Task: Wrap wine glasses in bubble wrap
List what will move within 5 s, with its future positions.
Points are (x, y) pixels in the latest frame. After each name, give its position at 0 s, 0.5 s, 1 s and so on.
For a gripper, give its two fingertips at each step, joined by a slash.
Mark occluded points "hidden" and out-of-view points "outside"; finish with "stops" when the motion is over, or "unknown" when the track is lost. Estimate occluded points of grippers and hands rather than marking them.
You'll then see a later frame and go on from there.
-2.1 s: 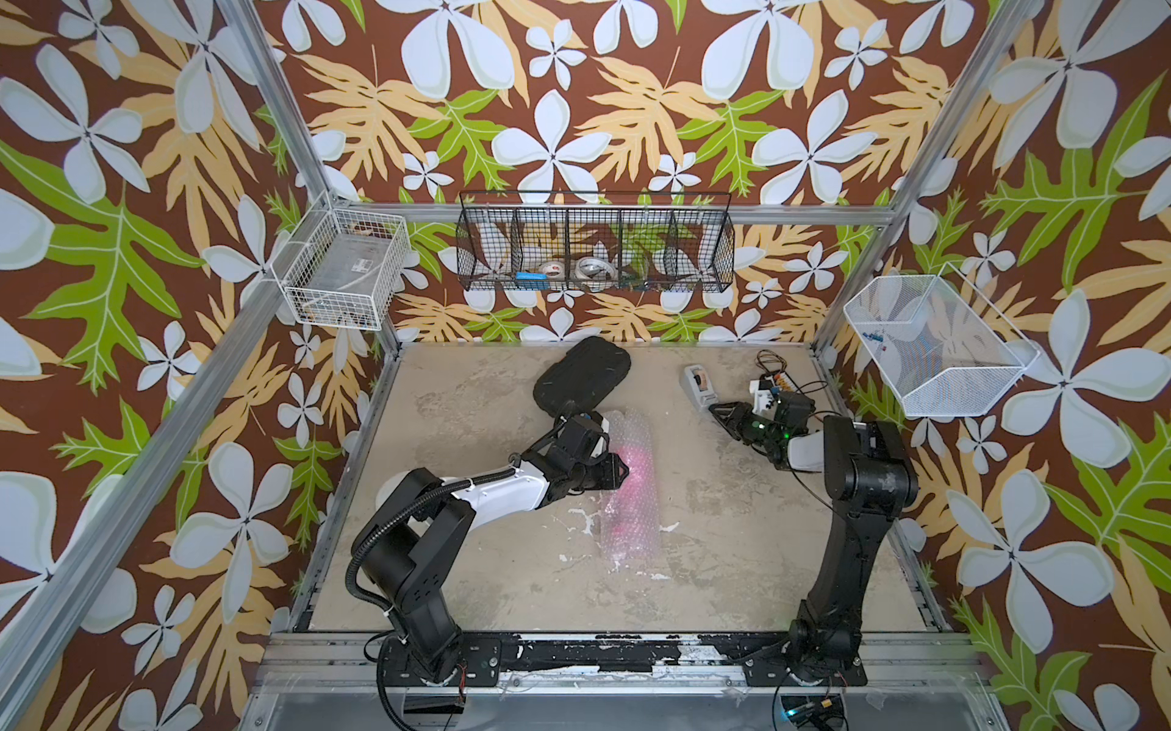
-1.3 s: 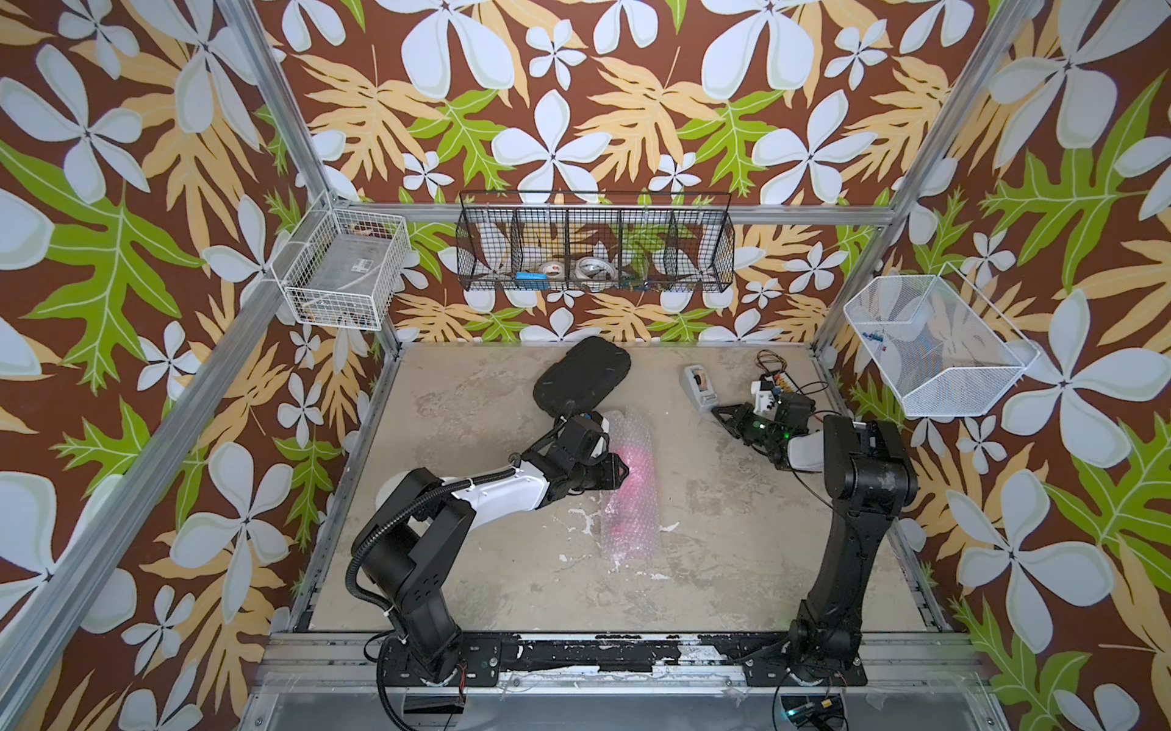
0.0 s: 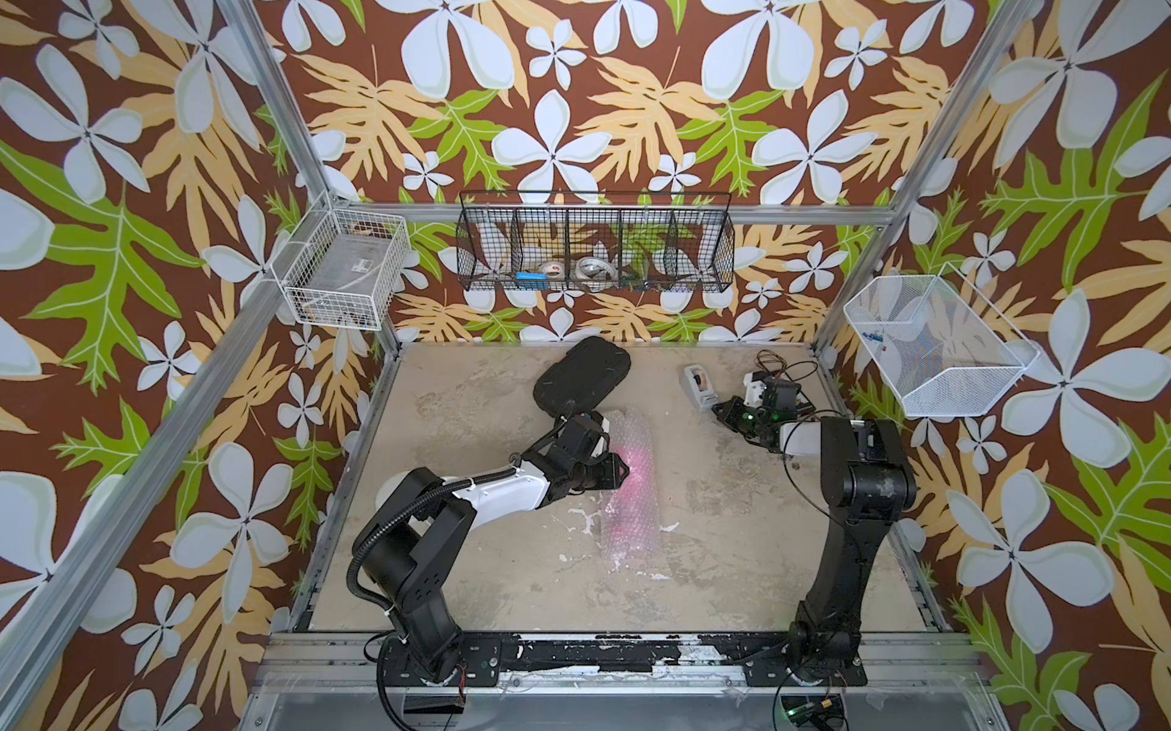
robot's right gripper: (714, 408)/(714, 408) (713, 408)/(714, 408) (723, 414)/(723, 414) (722, 421)/(723, 421) (676, 448)/(676, 448) (641, 481)/(642, 481) (635, 503)/(635, 503) (628, 496)/(628, 496) (627, 492)/(627, 492) stops

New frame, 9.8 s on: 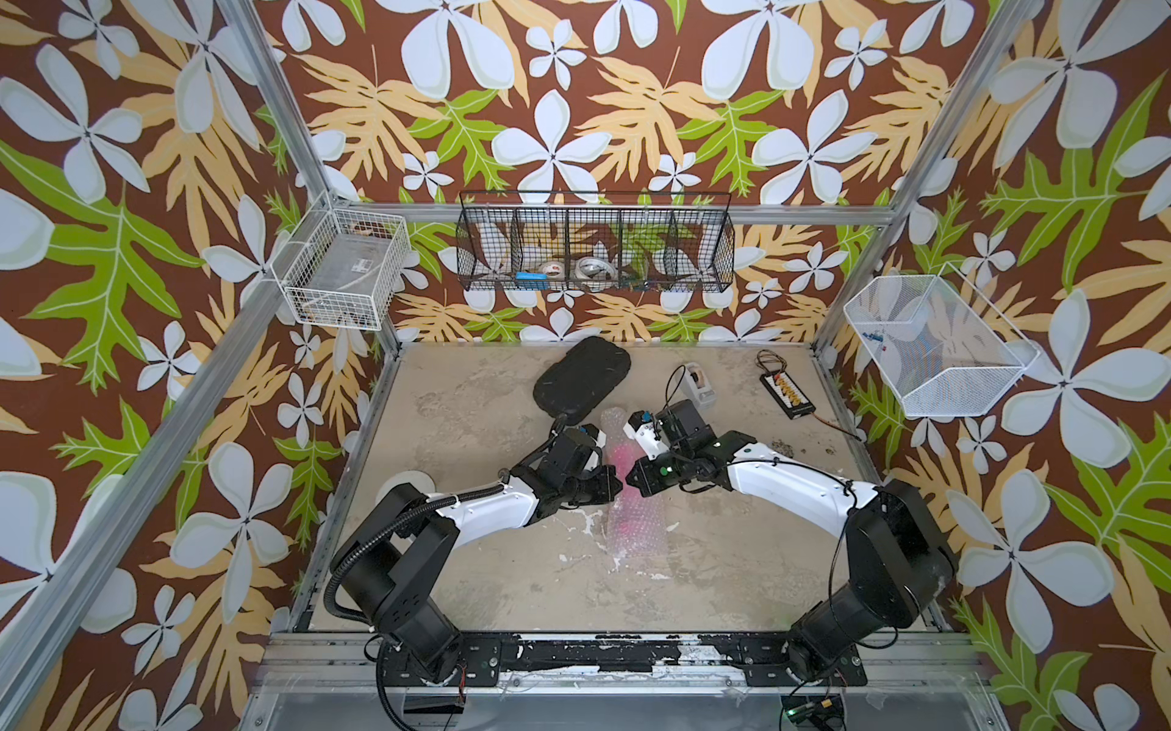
robot's left gripper: (621, 487)/(622, 487) (621, 487)/(622, 487) (616, 487)/(622, 487) (606, 489)/(620, 487) (611, 486)/(620, 484) (606, 485)/(622, 482) (606, 486)/(623, 484) (590, 468)/(618, 462) (555, 458)/(594, 444) stops
robot's right gripper: (627, 481)/(628, 481) (623, 480)/(624, 480) (624, 486)/(625, 486) (626, 481)/(627, 481) (626, 477)/(627, 476) (625, 485)/(625, 484) (630, 483)/(630, 483) (632, 464)/(648, 460) (635, 457)/(671, 455) (615, 465)/(650, 467) (611, 468)/(640, 469)

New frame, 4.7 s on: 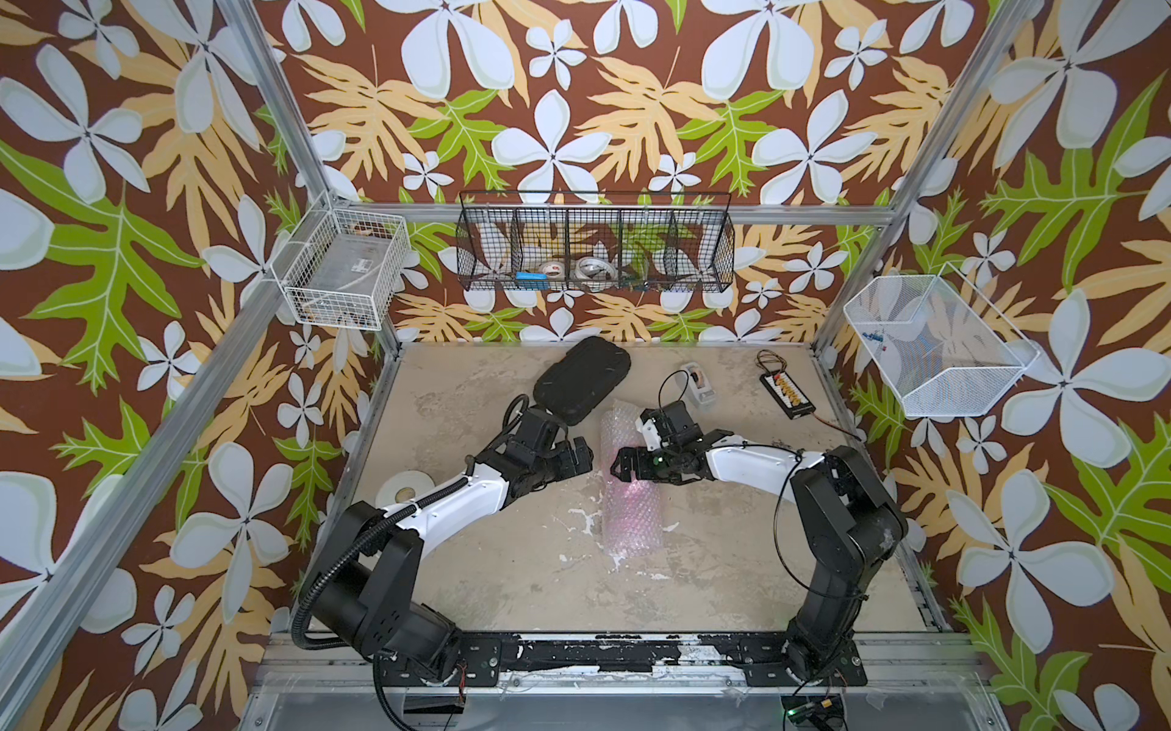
pink wine glass in bubble wrap: (629, 482) (626, 466) (657, 440) (677, 436) (673, 441) (671, 445) (669, 447) (670, 451) (677, 456) stops
robot's left gripper: (552, 467)/(591, 454) (555, 461)/(593, 448) (546, 441)/(585, 429) (552, 439)/(589, 426) (561, 434)/(597, 423) (573, 429)/(609, 419) (578, 424)/(615, 416) (592, 431)/(628, 426) (587, 438)/(623, 436) (603, 451)/(637, 451) (613, 442)/(646, 438)
robot's right gripper: (612, 471)/(647, 473) (608, 453)/(635, 451) (643, 445)/(677, 433) (656, 435)/(697, 424) (644, 444)/(688, 429) (643, 443)/(689, 428) (650, 446)/(694, 429) (663, 458)/(702, 437) (692, 463)/(729, 452) (702, 487)/(734, 482) (714, 449)/(732, 449)

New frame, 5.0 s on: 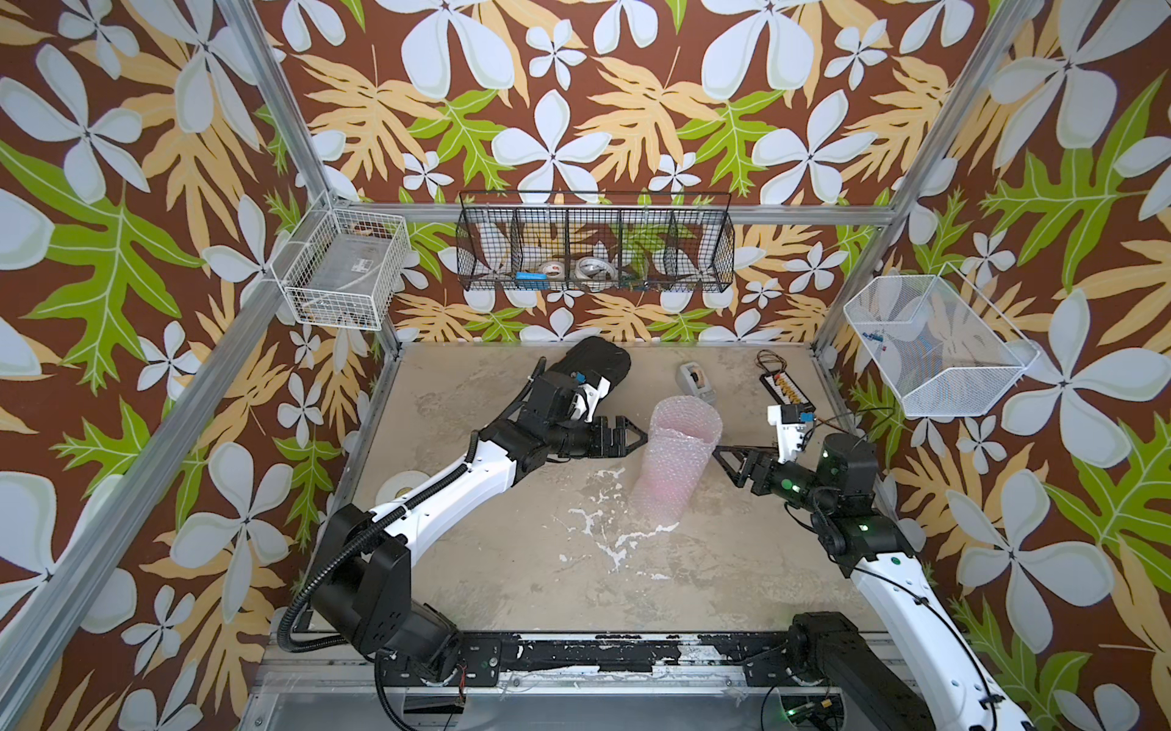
pink wine glass in bubble wrap: (675, 459) (671, 462) (667, 465) (662, 468) (653, 466) (653, 466) (650, 466) stops
robot's left gripper: (613, 442)/(646, 438) (628, 452)/(661, 450) (630, 463)/(665, 465) (620, 456)/(658, 460) (601, 433)/(637, 435) (624, 452)/(661, 457) (631, 454)/(655, 457) (639, 450)/(657, 454) (610, 441)/(644, 448) (609, 429)/(639, 427) (613, 421)/(642, 418)
robot's right gripper: (714, 449)/(733, 449) (686, 463)/(702, 462) (673, 468)/(690, 468) (665, 466)/(681, 464) (662, 464)/(678, 462) (663, 465)/(679, 464) (666, 456)/(684, 454) (663, 444)/(681, 442) (653, 457)/(669, 453) stops

